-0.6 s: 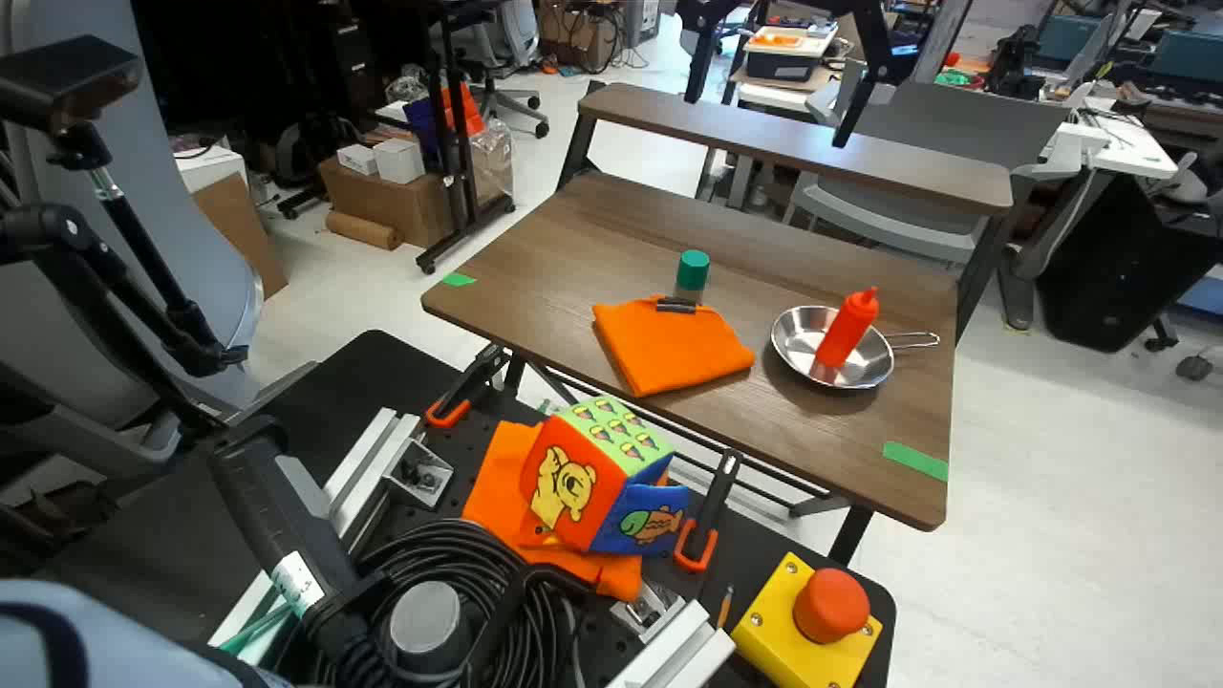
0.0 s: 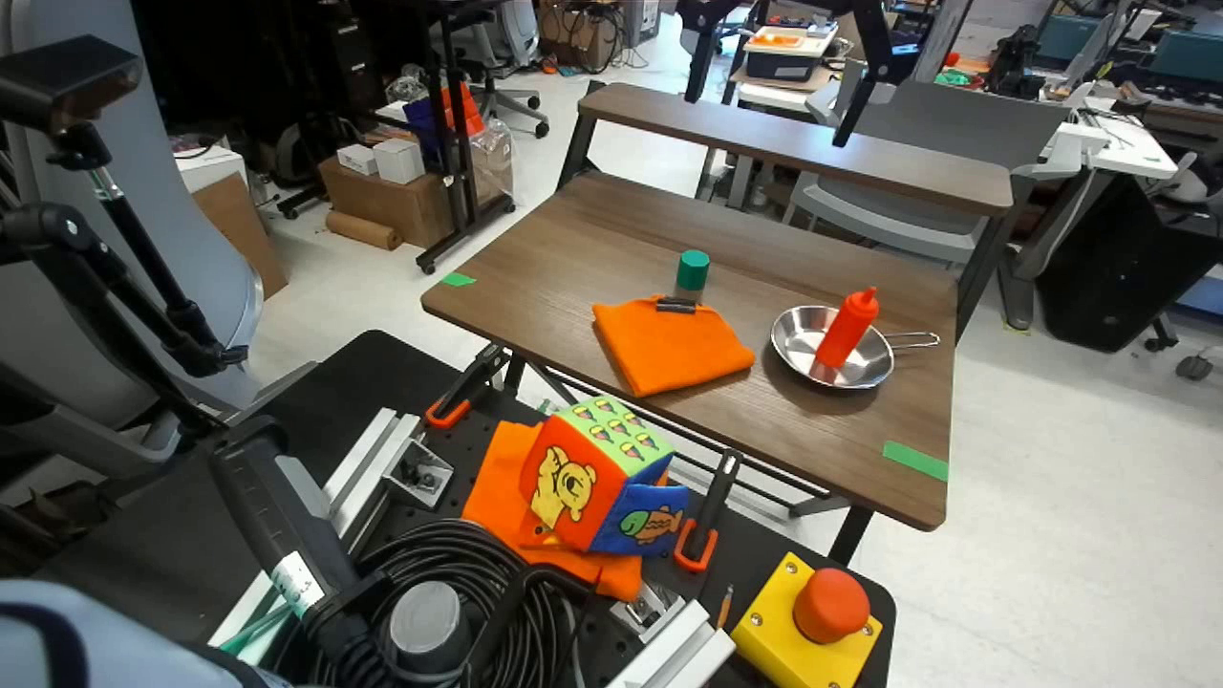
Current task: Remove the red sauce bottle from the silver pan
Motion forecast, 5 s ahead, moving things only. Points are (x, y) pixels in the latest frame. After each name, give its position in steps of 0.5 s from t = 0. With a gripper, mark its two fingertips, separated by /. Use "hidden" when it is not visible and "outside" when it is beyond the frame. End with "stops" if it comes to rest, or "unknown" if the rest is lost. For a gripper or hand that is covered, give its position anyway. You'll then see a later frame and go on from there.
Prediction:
red sauce bottle: (847, 331) (847, 331) (847, 331) (847, 331) (847, 331) (847, 331) (848, 329) (846, 319) (826, 287) (806, 256) (791, 233)
gripper: (836, 141)/(702, 103) (856, 152)/(724, 113) (938, 195)/(820, 163) (949, 253)/(851, 224) (929, 285)/(841, 258) (915, 310)/(831, 284) (893, 329)/(833, 312) (870, 321)/(837, 313) (880, 241)/(846, 234) (847, 216)/(816, 209) (795, 244)/(768, 236)

